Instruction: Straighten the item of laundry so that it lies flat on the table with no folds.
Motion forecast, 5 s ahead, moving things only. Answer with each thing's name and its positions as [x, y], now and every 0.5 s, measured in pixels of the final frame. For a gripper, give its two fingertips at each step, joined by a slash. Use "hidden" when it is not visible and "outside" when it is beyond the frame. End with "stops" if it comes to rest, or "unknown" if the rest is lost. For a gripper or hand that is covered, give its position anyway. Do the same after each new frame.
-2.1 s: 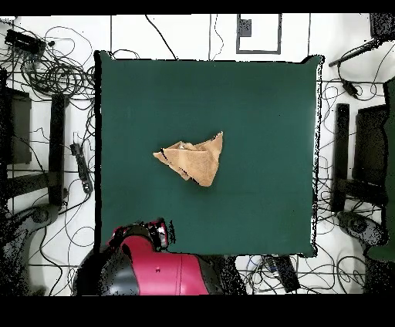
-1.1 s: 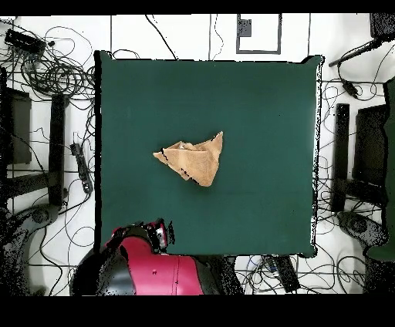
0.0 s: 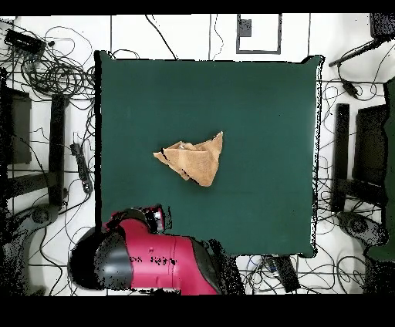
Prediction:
gripper: [144, 208]/[159, 206] [143, 198]/[157, 197] [147, 193]/[160, 192] [149, 196]/[162, 195] [150, 197]/[162, 197] [148, 198]/[160, 197] [143, 192]/[156, 191] [141, 186]/[154, 185] [141, 186]/[154, 185] [142, 186]/[154, 185] [144, 176]/[157, 175]

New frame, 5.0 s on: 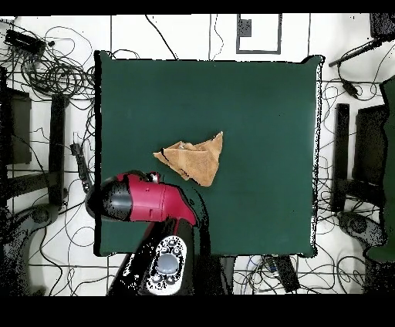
gripper: [144, 176]/[157, 175] [146, 158]/[159, 157] [146, 148]/[159, 148] [154, 141]/[167, 141] [156, 141]/[169, 141] [157, 141]/[170, 141] [157, 142]/[170, 141] [168, 144]/[180, 142] [165, 143]/[177, 140] [153, 142]/[165, 137] [147, 141]/[158, 136]

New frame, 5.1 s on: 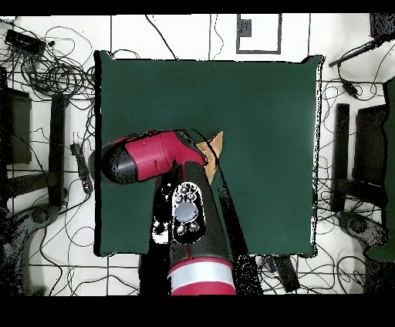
gripper: [146, 141]/[158, 135] [148, 140]/[159, 134] [146, 140]/[156, 133] [144, 144]/[154, 136] [143, 141]/[153, 133] [151, 138]/[161, 130] [157, 138]/[166, 130] [152, 141]/[162, 133] [156, 152]/[165, 144] [164, 162]/[174, 154] [163, 162]/[172, 153]

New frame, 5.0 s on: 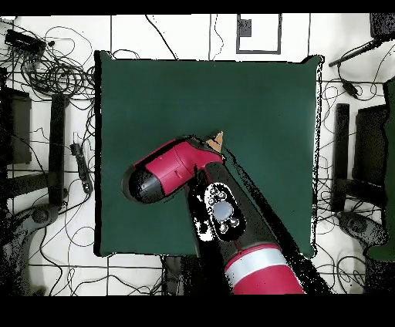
gripper: [164, 162]/[173, 153] [161, 162]/[170, 153] [159, 166]/[168, 157] [158, 172]/[166, 163] [159, 175]/[166, 166] [160, 175]/[167, 166] [159, 170]/[167, 161] [157, 166]/[166, 157] [153, 164]/[162, 155] stops

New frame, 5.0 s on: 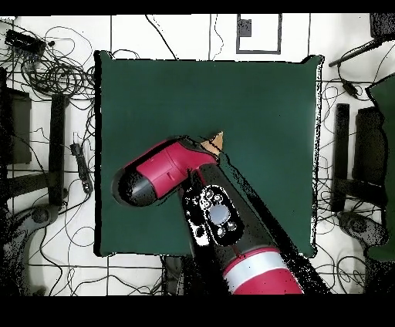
gripper: [156, 164]/[165, 155] [168, 159]/[178, 151] [168, 157]/[178, 149] [165, 158]/[175, 150] [167, 168]/[175, 159] [166, 174]/[174, 166] [166, 174]/[174, 166] [166, 174]/[174, 165] [166, 172]/[172, 167] [167, 170]/[167, 170] [165, 171]/[165, 171]

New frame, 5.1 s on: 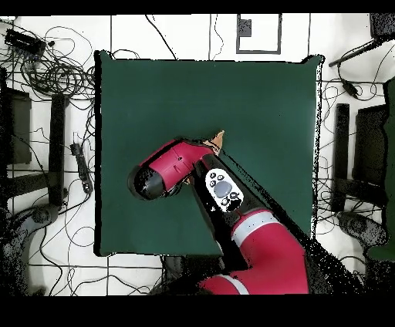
gripper: [165, 171]/[165, 171] [167, 169]/[167, 169] [168, 167]/[168, 167] [168, 166]/[168, 166] [168, 167]/[168, 167] [166, 173]/[166, 173] [164, 176]/[164, 176] [164, 177]/[164, 177] [164, 177]/[164, 177] [159, 182]/[167, 173] [159, 182]/[167, 173]

